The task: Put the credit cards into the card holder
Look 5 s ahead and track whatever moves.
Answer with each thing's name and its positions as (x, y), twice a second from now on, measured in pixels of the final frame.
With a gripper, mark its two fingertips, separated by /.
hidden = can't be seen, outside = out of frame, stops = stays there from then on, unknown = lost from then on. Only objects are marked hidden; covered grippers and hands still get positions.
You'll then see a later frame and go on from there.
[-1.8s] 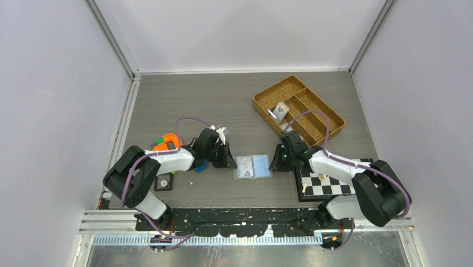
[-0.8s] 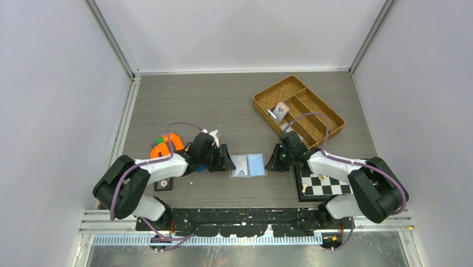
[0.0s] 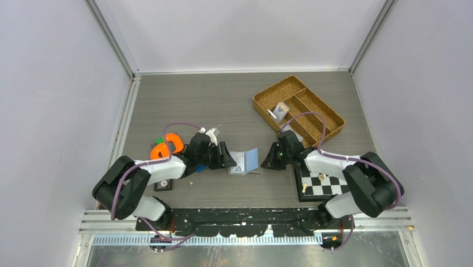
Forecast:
robot's left gripper: (229, 165)/(236, 164) (231, 161)/(238, 161) (237, 163)/(244, 162) (241, 164)/(247, 164) (243, 161)/(248, 160) (243, 161)/(247, 161) (243, 162)/(247, 162) (239, 162)/(244, 161) (236, 165)/(242, 163) (241, 161)/(243, 161) (245, 160)/(245, 160)
robot's right gripper: (262, 166)/(264, 166) (257, 166)/(258, 166) (256, 166)/(257, 166) (261, 165)/(271, 168) (255, 165)/(265, 167) (251, 164)/(257, 165) (251, 165)/(255, 166) (253, 166)/(254, 166) (254, 166)/(254, 167) (253, 165)/(253, 165) (256, 160)/(268, 165)

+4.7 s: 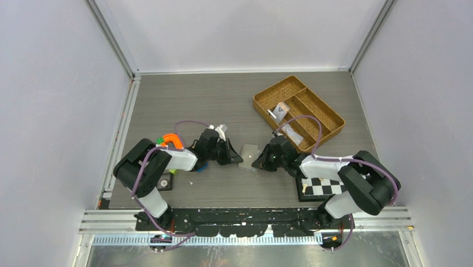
grey card holder with blue sleeves: (249, 157) (252, 157) (250, 149) (249, 145) (248, 147) (247, 147) (244, 148) (240, 148) (242, 150) (244, 154) (247, 164)
robot's left gripper: (242, 160)/(242, 160) (245, 159)/(245, 159) (242, 153)/(242, 153) (239, 149)/(239, 149) (238, 151)/(238, 151) (237, 151)/(237, 151) (233, 153)/(234, 153) (233, 153)/(233, 153) (233, 153)/(237, 153) (230, 153)/(238, 154) (229, 163)/(237, 163)
robot's right gripper: (254, 165)/(254, 165) (260, 155)/(273, 160) (259, 156)/(269, 158) (260, 147)/(268, 144) (253, 148)/(260, 145) (253, 145)/(257, 144) (248, 143)/(250, 143) (247, 143)/(247, 143) (250, 143)/(250, 143) (251, 147)/(251, 147) (253, 159)/(253, 159)

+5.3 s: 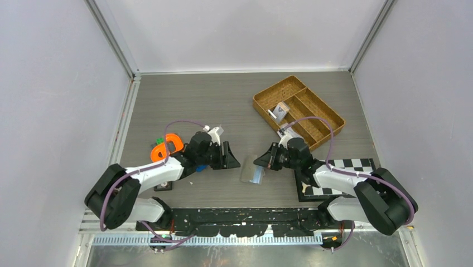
grey card holder with blue sleeves: (252, 170) (252, 169) (253, 169) (254, 169) (254, 170) (254, 166) (255, 158) (252, 158) (247, 169) (244, 173) (243, 173)
robot's left gripper: (232, 165)/(240, 164) (236, 169)/(243, 168) (241, 169)/(247, 169) (245, 170)/(249, 170) (246, 170)/(248, 170) (240, 165)/(246, 165) (243, 152)/(249, 154) (249, 157)/(250, 157) (243, 167)/(244, 167) (240, 171)/(240, 171) (240, 171)/(240, 171)
robot's right gripper: (255, 162)/(255, 162) (255, 160)/(264, 162) (257, 163)/(270, 167) (256, 165)/(267, 170) (255, 165)/(260, 169) (257, 164)/(258, 165) (258, 153)/(259, 153) (255, 155)/(256, 155) (258, 158)/(265, 159) (254, 174)/(262, 175) (248, 169)/(257, 170)

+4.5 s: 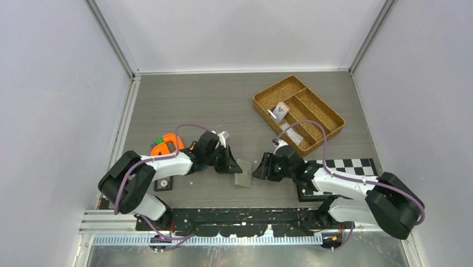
robot's right gripper: (253, 174)/(261, 175) (248, 169)/(257, 169) (248, 170)/(254, 170) (250, 170)/(252, 169) (252, 170)/(252, 170) (249, 171)/(249, 171) (247, 171)/(247, 171) (247, 171)/(247, 171) (246, 172)/(246, 172) (244, 172)/(244, 172) (241, 170)/(241, 170)

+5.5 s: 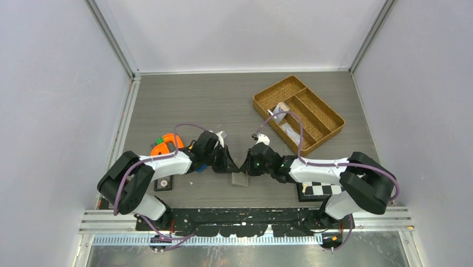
robot's right gripper: (242, 170)/(242, 170) (241, 170)/(241, 170) (243, 172)/(243, 172) (246, 176)/(246, 176) (245, 169)/(252, 169) (245, 169)/(253, 167) (242, 167)/(247, 165) (246, 163)/(248, 162) (255, 161)/(258, 160) (256, 158)/(262, 158) (254, 160)/(257, 160)

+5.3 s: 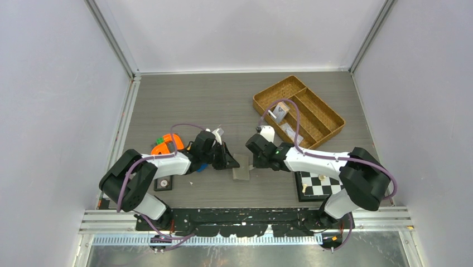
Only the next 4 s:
robot's right gripper: (255, 161)/(258, 161) (255, 160)/(257, 160) (256, 162)/(256, 162) (252, 164)/(252, 164) (245, 164)/(245, 164) stops

